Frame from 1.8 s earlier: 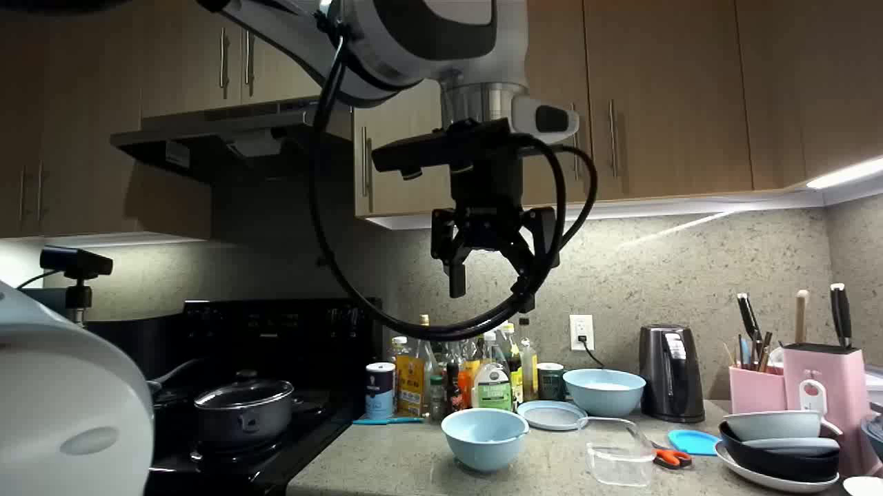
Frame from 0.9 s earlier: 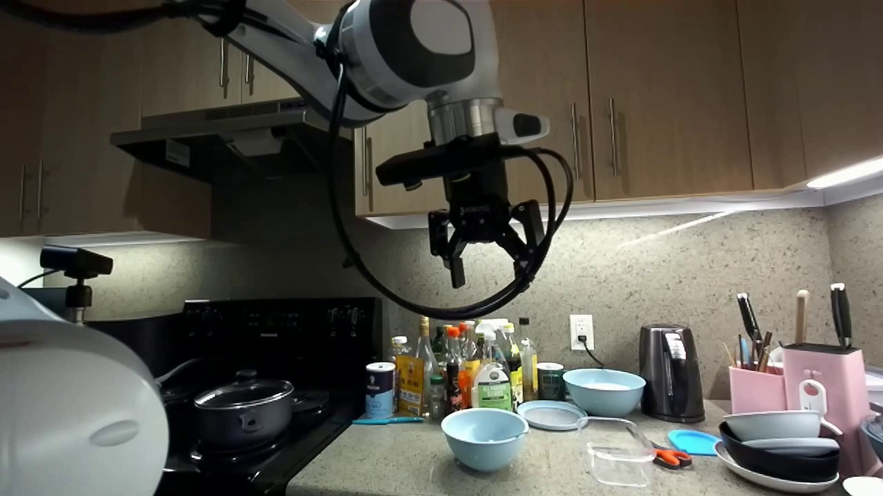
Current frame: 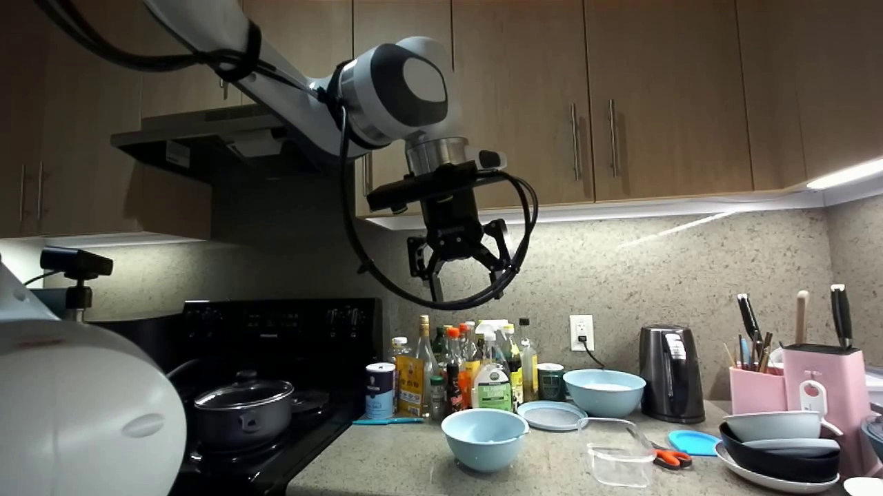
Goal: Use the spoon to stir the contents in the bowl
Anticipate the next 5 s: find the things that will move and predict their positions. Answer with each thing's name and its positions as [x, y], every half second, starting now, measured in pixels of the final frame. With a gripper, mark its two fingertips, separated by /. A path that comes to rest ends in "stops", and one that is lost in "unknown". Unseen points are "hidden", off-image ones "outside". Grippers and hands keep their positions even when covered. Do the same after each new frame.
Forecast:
gripper: [497, 298]/[442, 304] [508, 316]/[453, 323] [504, 327]/[453, 335] [518, 339]/[467, 347] [550, 365]/[504, 377] [556, 367]/[512, 379] [538, 397]/[491, 403] [519, 412]/[474, 413] [524, 413]/[481, 414] [545, 416]/[514, 413] [546, 417]/[516, 415]

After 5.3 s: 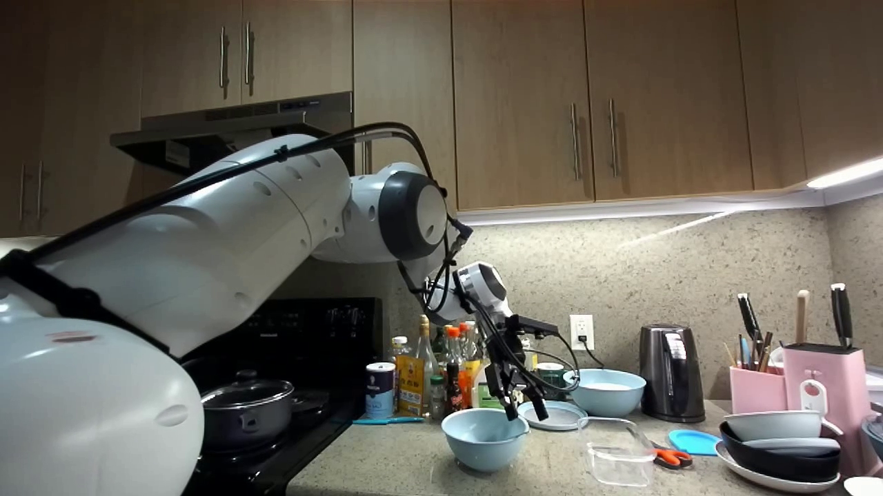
gripper: [544, 419]/[515, 420] [546, 419]/[515, 420] [535, 435]/[504, 432] [530, 446]/[509, 443] [523, 445]/[518, 445] [521, 431]/[517, 431] [527, 400]/[523, 402] [519, 393]/[514, 395] [506, 394]/[500, 397] [510, 400]/[489, 408] [528, 423]/[491, 427]

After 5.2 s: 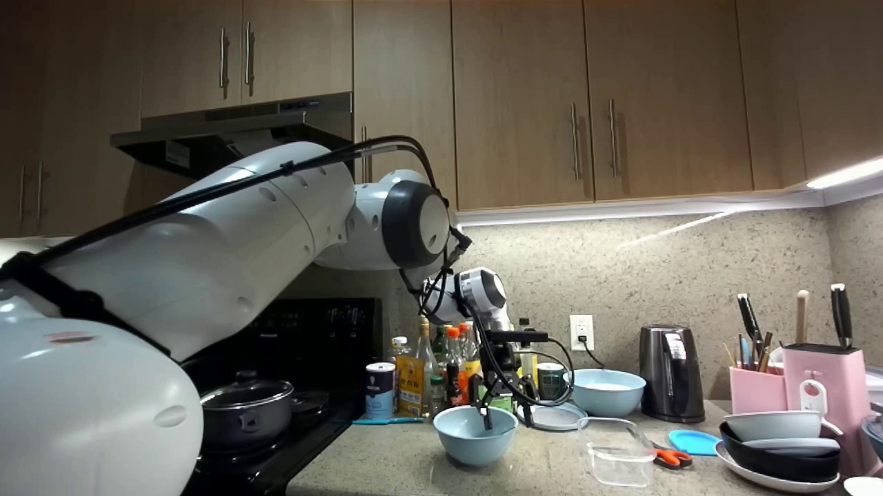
metal spoon: [484, 440] [484, 440] [485, 438] [487, 433] [485, 423] [484, 416] [483, 415] [482, 414] [485, 413] [492, 412] [499, 411]
gripper: [530, 427]/[492, 430] [520, 436]/[497, 437] [511, 437]/[506, 438] [511, 422]/[510, 422] [505, 403]/[504, 403] [496, 398]/[495, 398] [497, 398]/[497, 398] [502, 389]/[502, 389] [478, 399]/[477, 399] [476, 391]/[475, 392] [498, 385]/[497, 385]

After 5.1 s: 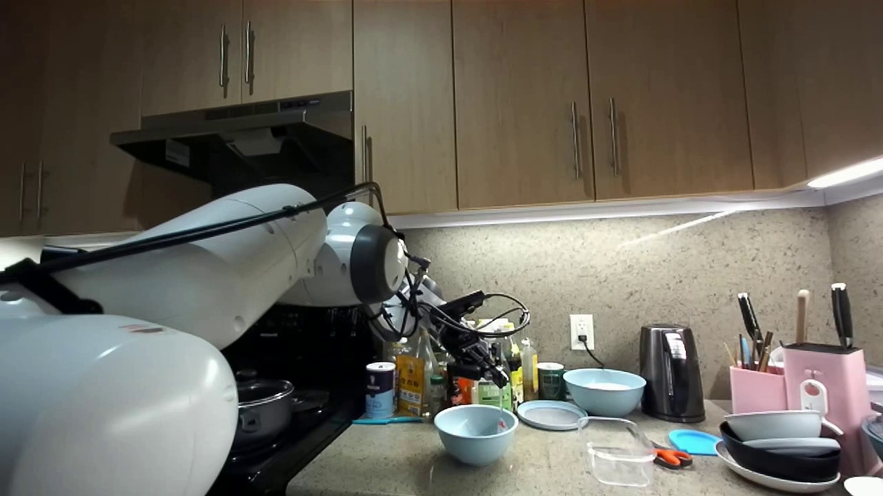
metal spoon: [501, 411] [491, 411] [481, 411] [481, 405] [491, 405] [492, 413] [466, 419] [464, 419] [474, 416] [482, 421] [471, 430]
gripper: [504, 383]/[503, 383] [503, 380]/[502, 380] [487, 378]/[487, 379] [491, 368]/[490, 369] [504, 372]/[503, 373] [508, 383]/[507, 384] [479, 399]/[479, 400] [479, 398]/[478, 398] [488, 388]/[487, 388] [492, 392]/[491, 392] [476, 406]/[475, 406]

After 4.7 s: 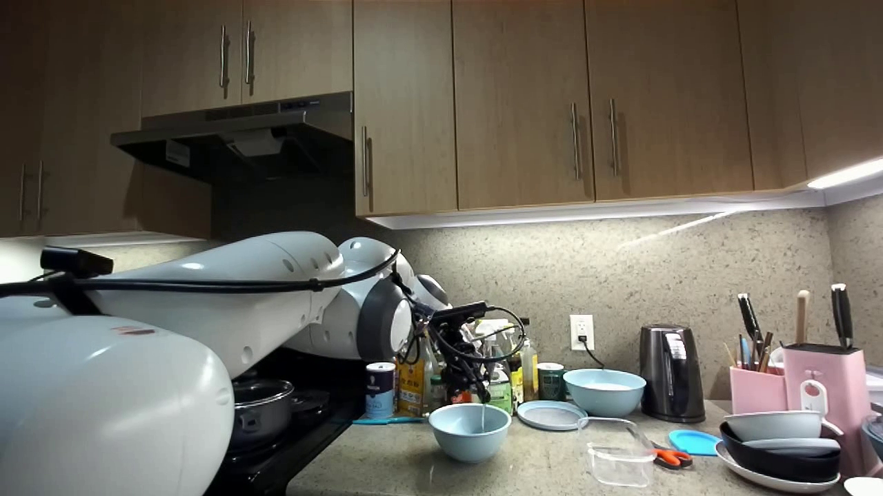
metal spoon: [483, 426] [466, 431] [454, 426] [471, 407] [489, 400] [491, 413] [471, 427] [455, 429] [454, 421] [481, 413] [493, 410]
gripper: [488, 398]/[487, 399] [470, 404]/[470, 404] [459, 396]/[458, 397] [472, 379]/[471, 380] [496, 368]/[496, 369] [499, 382]/[498, 382] [477, 403]/[476, 403] [459, 400]/[458, 401] [461, 390]/[460, 390] [494, 377]/[493, 378] [502, 381]/[501, 381]

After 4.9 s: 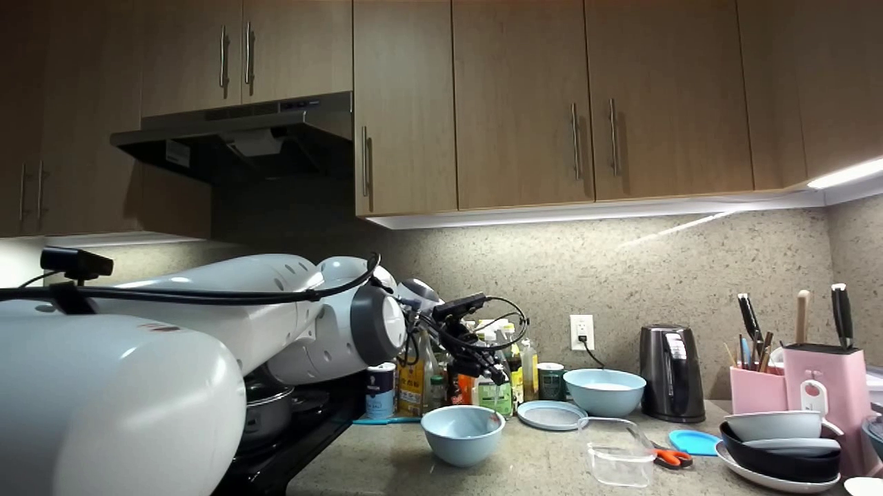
metal spoon: [494, 409] [484, 416] [470, 426] [457, 426] [470, 413] [487, 409] [481, 417] [460, 426] [465, 420] [481, 413] [493, 411]
gripper: [503, 380]/[502, 381] [493, 384]/[492, 384] [479, 400]/[478, 400] [459, 394]/[458, 395] [476, 380]/[475, 381] [501, 374]/[500, 375] [487, 388]/[486, 388] [466, 399]/[465, 400] [472, 389]/[471, 390] [494, 378]/[493, 379] [496, 379]/[495, 379]

